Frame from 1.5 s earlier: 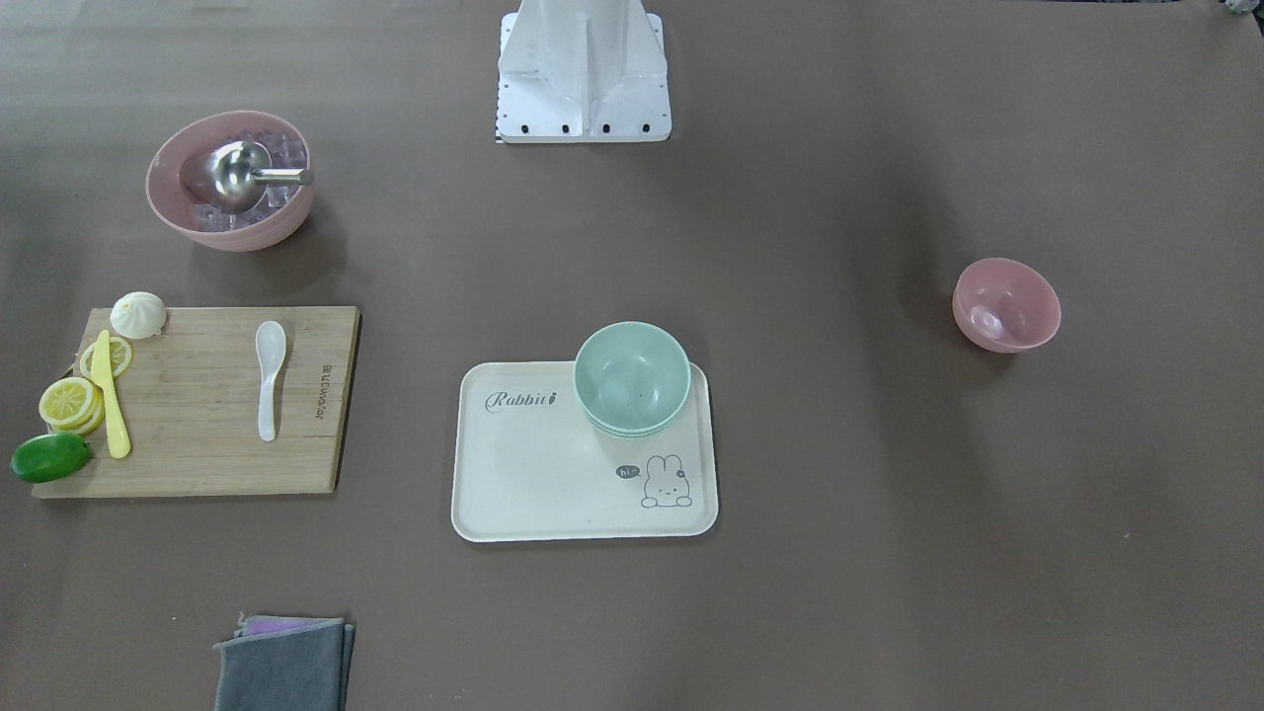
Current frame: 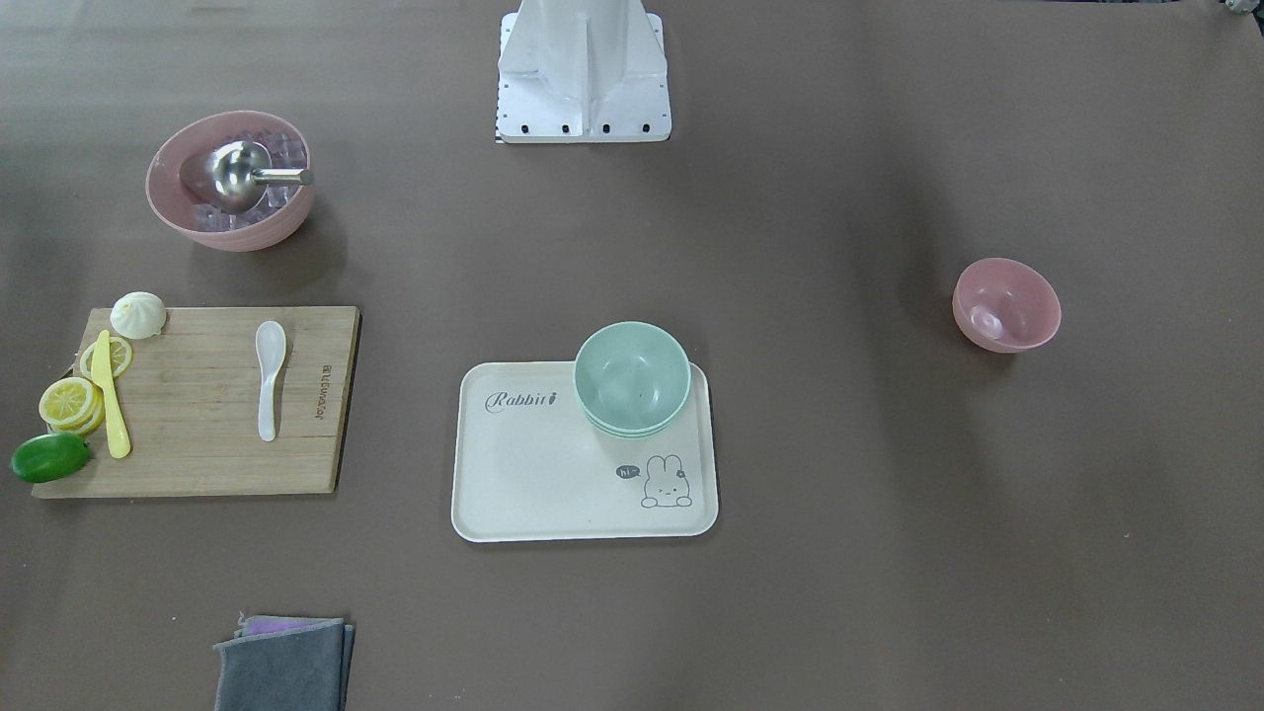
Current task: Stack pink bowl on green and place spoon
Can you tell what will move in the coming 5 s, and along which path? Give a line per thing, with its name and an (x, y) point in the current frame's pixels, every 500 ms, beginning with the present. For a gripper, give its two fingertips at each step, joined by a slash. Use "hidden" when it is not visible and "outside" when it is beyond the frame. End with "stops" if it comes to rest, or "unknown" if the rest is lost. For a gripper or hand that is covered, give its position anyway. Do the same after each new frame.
robot's left gripper: outside outside outside outside outside outside/(1260, 317) (1125, 329)/(1057, 329) (1120, 306)/(1060, 305) (1107, 311)/(1050, 307) (1074, 312)/(1039, 309) (1049, 308)/(1039, 307)

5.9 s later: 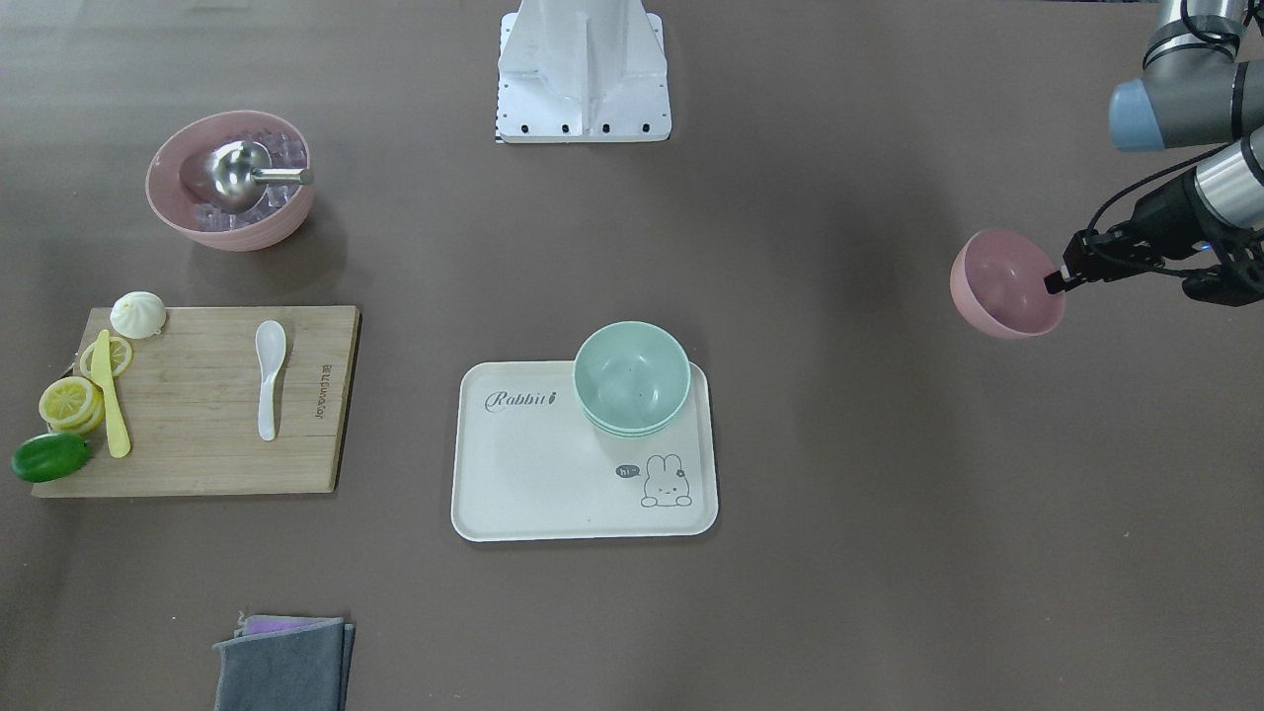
small pink bowl: (1007, 284) (998, 286) (995, 286) (992, 285) (990, 284) (964, 284) (935, 283) (881, 291) (786, 315) (692, 338) (630, 354)
white spoon: (269, 373) (269, 373) (269, 373) (269, 373) (269, 373) (251, 379) (230, 385) (214, 389) (206, 389) (199, 389) (194, 388)
robot's left gripper: (1049, 289)/(1047, 289) (1045, 291)/(1043, 291) (1041, 288)/(1039, 287) (1038, 287)/(1036, 287) (1038, 287)/(1036, 287) (1038, 286)/(1036, 286) (1028, 282)/(1026, 282) (887, 286)/(885, 286) (718, 321)/(715, 321) (681, 348)/(678, 348) (684, 350)/(682, 350)
robot's right gripper: outside (162, 383)/(73, 388) (264, 387)/(188, 393) (309, 384)/(239, 392) (315, 391)/(252, 399) (298, 396)/(261, 400) (268, 406)/(255, 408) (221, 418)/(207, 419) (208, 416)/(194, 418) stops

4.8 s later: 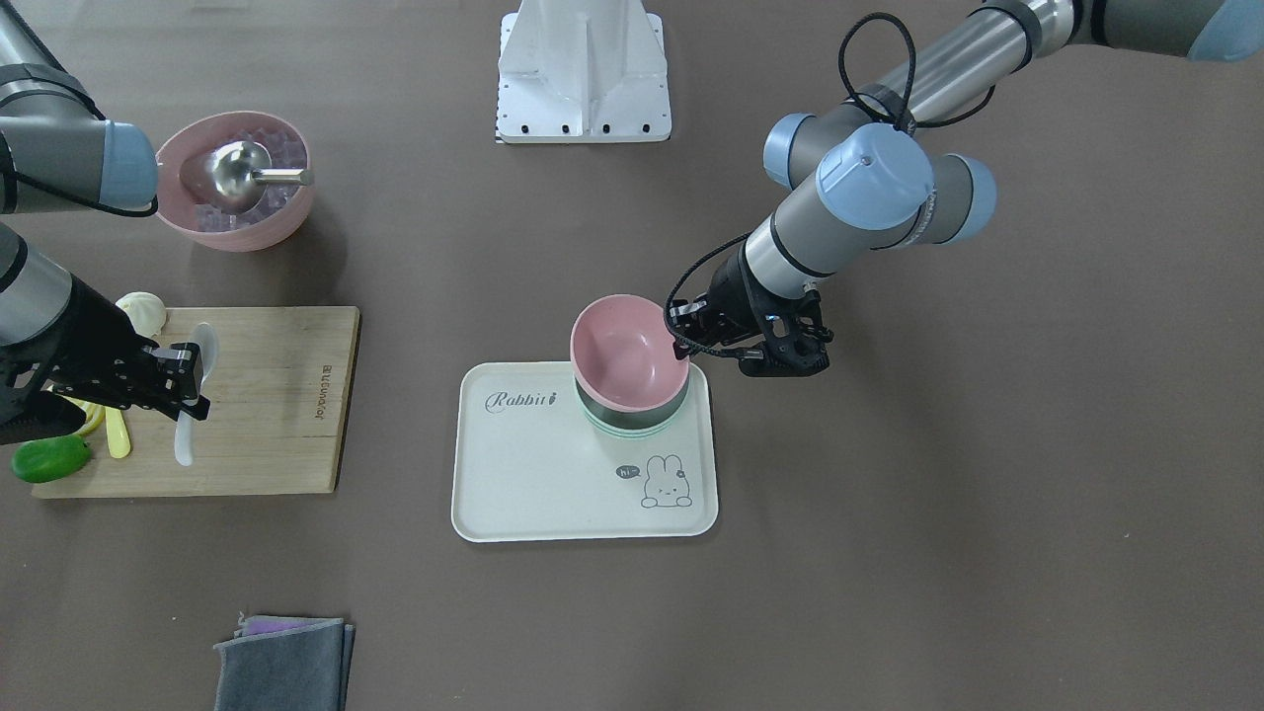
white spoon: (194, 389) (195, 387) (204, 384) (323, 376) (471, 367) (584, 368) (620, 388) (634, 406) stops
robot's left gripper: (683, 350)/(681, 350) (684, 351)/(681, 351) (719, 354)/(662, 351) (840, 355)/(777, 355) (1053, 333)/(990, 327) (1119, 317)/(1054, 309) (1121, 318)/(1056, 311) (1120, 319)/(1056, 313) (1140, 319)/(1075, 314) outside/(1223, 315) outside
robot's right gripper: (209, 415)/(195, 417) (210, 414)/(196, 416) (217, 411)/(203, 413) (327, 378)/(313, 380) (532, 359)/(518, 360) (606, 394)/(592, 395) (643, 419)/(629, 420) (666, 413)/(620, 416) (647, 397)/(567, 401) (375, 367)/(278, 369) (19, 311)/outside

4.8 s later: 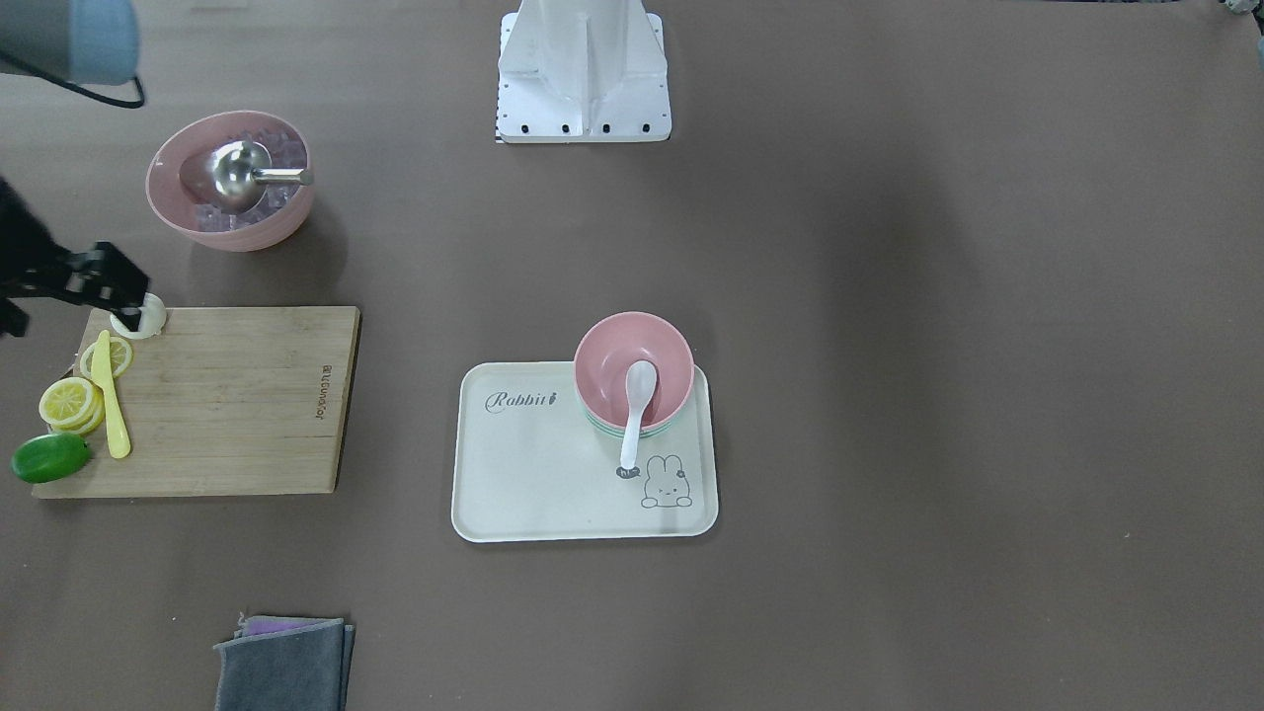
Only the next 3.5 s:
robot's right gripper: (139, 327)/(35, 331) outside outside outside outside stops

